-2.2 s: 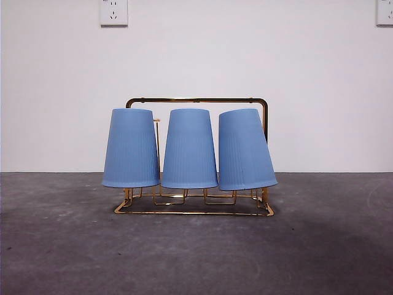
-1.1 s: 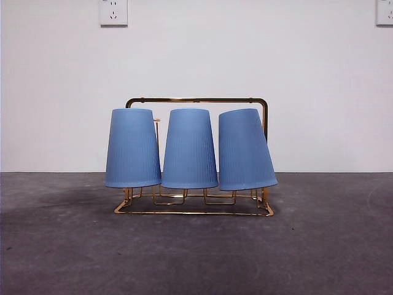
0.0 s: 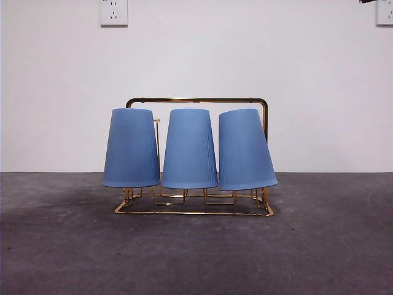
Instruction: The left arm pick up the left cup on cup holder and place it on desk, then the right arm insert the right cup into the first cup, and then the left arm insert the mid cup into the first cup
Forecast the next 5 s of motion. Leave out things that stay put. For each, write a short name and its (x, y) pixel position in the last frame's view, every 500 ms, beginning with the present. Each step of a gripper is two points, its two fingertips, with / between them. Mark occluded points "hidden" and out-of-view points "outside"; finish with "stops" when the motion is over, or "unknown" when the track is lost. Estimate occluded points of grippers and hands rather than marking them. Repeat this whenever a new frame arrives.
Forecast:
blue ribbed cup: (245, 150) (245, 150) (245, 150) (243, 150) (242, 122) (249, 69) (259, 10) (224, 62) (188, 130) (172, 185) (170, 208)
right gripper: outside (282, 12)/(317, 29) (230, 65)/(272, 87) (219, 126)/(260, 134) (223, 105)/(261, 113) outside outside (193, 30)/(260, 48) (155, 96)/(220, 111) (136, 153)/(201, 154) (129, 150)/(202, 154)

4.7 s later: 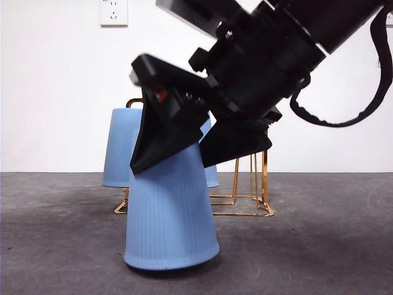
blue ribbed cup: (171, 203) (169, 211) (169, 211) (169, 211) (169, 211) (169, 211) (169, 211) (169, 211) (169, 211) (169, 213) (170, 215)
blue ribbed cup: (131, 149) (131, 149) (131, 149) (133, 149) (133, 149) (137, 147) (140, 108) (127, 54) (137, 41) (166, 103) (172, 167)
left gripper: outside outside outside (70, 39)/(107, 0) (99, 131)/(140, 114) (119, 128)/(151, 118) (120, 93)/(152, 82) outside outside (135, 70)/(181, 47) (152, 111)/(195, 97)
right gripper: (133, 170)/(198, 167) (127, 138)/(204, 146) outside outside outside outside outside outside outside outside outside

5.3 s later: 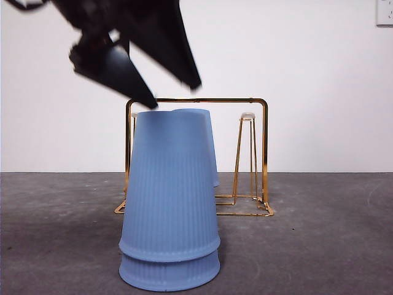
blue ribbed cup: (190, 149) (190, 149) (190, 149) (190, 149) (190, 149) (188, 143) (188, 107) (244, 10) (210, 0) (183, 31) (166, 74)
right gripper: outside outside (169, 35)/(219, 57) (166, 68)/(214, 85) (165, 110)/(208, 121) (169, 112)/(206, 119) (169, 76)/(207, 84) outside outside outside (131, 15)/(197, 37)

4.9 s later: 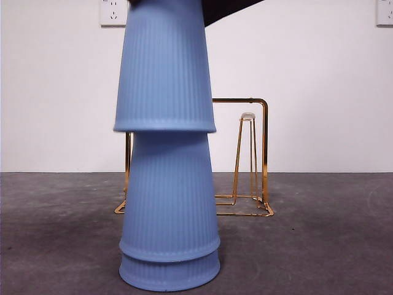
blue ribbed cup: (165, 61) (169, 121) (163, 136) (165, 156) (166, 160) stops
right gripper: (131, 2)/(198, 27) (129, 65)/(195, 74) (124, 81)/(190, 89) outside outside outside outside outside outside outside outside

